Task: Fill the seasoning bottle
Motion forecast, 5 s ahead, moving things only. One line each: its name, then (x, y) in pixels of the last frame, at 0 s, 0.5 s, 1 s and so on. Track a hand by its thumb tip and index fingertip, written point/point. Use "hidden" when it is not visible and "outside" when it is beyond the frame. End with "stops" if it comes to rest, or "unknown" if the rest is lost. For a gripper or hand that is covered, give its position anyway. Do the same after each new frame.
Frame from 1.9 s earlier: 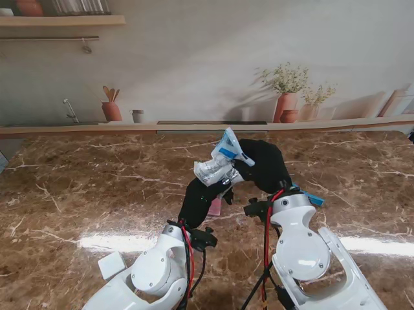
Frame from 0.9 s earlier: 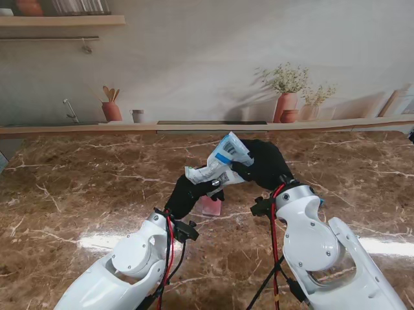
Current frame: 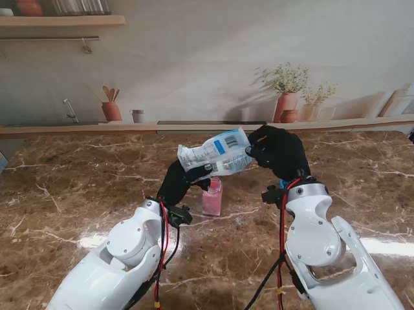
white and blue seasoning bag: (216, 154) (205, 150) (192, 150) (188, 157) (190, 161) (192, 165) (193, 165) (194, 166) (195, 163) stops
left black-gloved robot hand: (212, 167)/(200, 156) (202, 161)/(191, 152) (189, 161)/(179, 152) (184, 168)/(176, 158) (186, 171)/(179, 161) (188, 174)/(183, 163) (189, 174)/(184, 162) (189, 173)/(185, 161) (188, 170)/(187, 158) (189, 168)/(189, 157) (189, 168)/(189, 156)
right black-gloved robot hand: (246, 150)/(248, 139) (257, 148)/(255, 139) (256, 165)/(254, 156) (256, 176)/(257, 166) (257, 182)/(260, 172) (260, 184)/(262, 174) (260, 186)/(262, 176) (261, 187)/(263, 177) stops

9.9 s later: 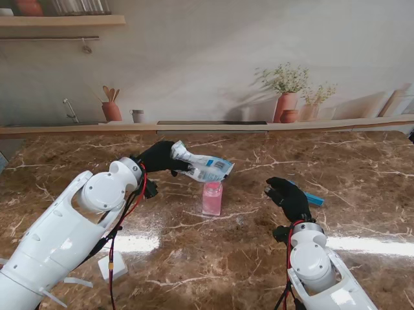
white and blue seasoning bag: (201, 165) (196, 160) (198, 158) (205, 163) (211, 175) (216, 190) (212, 214) (205, 239) (203, 252) (205, 248) (206, 243)
left black-gloved robot hand: (192, 167)/(193, 154) (190, 166)/(187, 154) (194, 168)/(185, 158) (205, 174)/(195, 164) (205, 184)/(202, 171) (200, 196)/(203, 178) (201, 214)/(204, 195) (205, 233)/(204, 215) (208, 242)/(204, 224) (209, 239)/(205, 222) (202, 233)/(203, 218)
right black-gloved robot hand: (265, 189)/(267, 181) (261, 188)/(262, 179) (242, 180)/(246, 169) (223, 174)/(229, 160) (220, 177)/(222, 163) (222, 186)/(219, 170) (218, 205)/(215, 189) (213, 227)/(212, 212) (211, 242)/(210, 221) (213, 239)/(212, 218) (214, 233)/(213, 217)

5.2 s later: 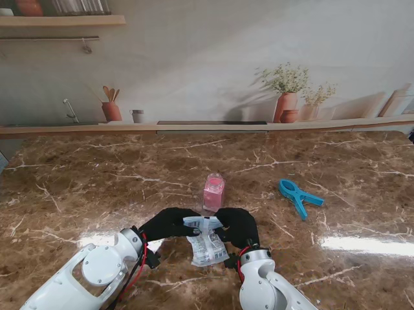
white and blue seasoning bag: (206, 241) (206, 241) (208, 243) (209, 241) (210, 241) (211, 243) (214, 243) (215, 243) (212, 242) (209, 242) (208, 244)
left black-gloved robot hand: (199, 231)/(201, 217) (199, 229)/(201, 218) (201, 229)/(206, 220) (201, 226)/(206, 220) (201, 225)/(207, 219) (202, 228)/(208, 220) (202, 229)/(208, 220) (201, 229)/(207, 221) (200, 232)/(206, 223) (200, 235)/(205, 225) (200, 236)/(200, 227)
right black-gloved robot hand: (215, 231)/(213, 216) (216, 227)/(211, 220) (208, 223)/(211, 220) (210, 232)/(210, 218) (215, 232)/(211, 224) (212, 240)/(202, 240) (215, 239)/(208, 236) (217, 236)/(214, 231) (216, 235)/(212, 230) (214, 234)/(210, 230) (212, 233)/(206, 231)

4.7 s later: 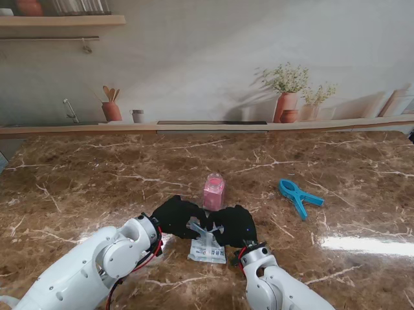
white and blue seasoning bag: (208, 242) (208, 245) (205, 247) (200, 247) (200, 247) (202, 246) (201, 245) (200, 245) stops
left black-gloved robot hand: (199, 236)/(205, 225) (201, 237)/(196, 229) (198, 240)/(193, 231) (194, 243)/(194, 233) (195, 239)/(196, 232) (196, 237)/(197, 227) (197, 231)/(199, 225) (195, 231)/(196, 225) (195, 232)/(195, 225) (199, 231)/(197, 218) (197, 222)/(194, 208)
right black-gloved robot hand: (213, 233)/(209, 229) (211, 233)/(204, 232) (210, 237)/(207, 230) (210, 242)/(210, 226) (207, 242)/(204, 226) (207, 237)/(203, 226) (208, 236)/(204, 226) (209, 235)/(206, 226) (209, 236)/(207, 227) (211, 234)/(212, 217) (240, 224)/(245, 206)

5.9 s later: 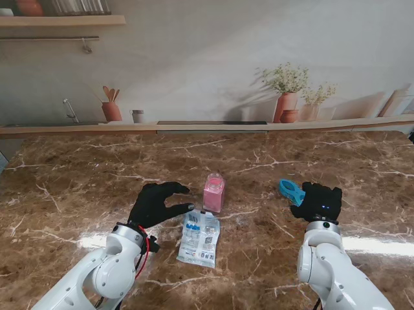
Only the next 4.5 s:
blue plastic spring clip: (299, 197) (299, 196) (298, 194) (290, 183) (265, 178) (239, 173) (229, 170) (228, 169) (227, 171) (225, 176)
left black-gloved robot hand: (193, 207)/(190, 191) (192, 205)/(189, 190) (191, 203)/(188, 188) (191, 199)/(186, 184) (207, 190)/(200, 176) (223, 181)/(215, 167) (230, 176)/(218, 163) (228, 173)/(214, 163) (229, 175)/(214, 164) (228, 179)/(215, 169)
right black-gloved robot hand: (292, 207)/(303, 185) (294, 209)/(304, 189) (296, 211)/(305, 192) (298, 202)/(302, 185) (278, 196)/(278, 181) (257, 189)/(254, 176) (246, 188)/(245, 171) (240, 196)/(248, 157) (231, 206)/(231, 149) (241, 191)/(236, 143)

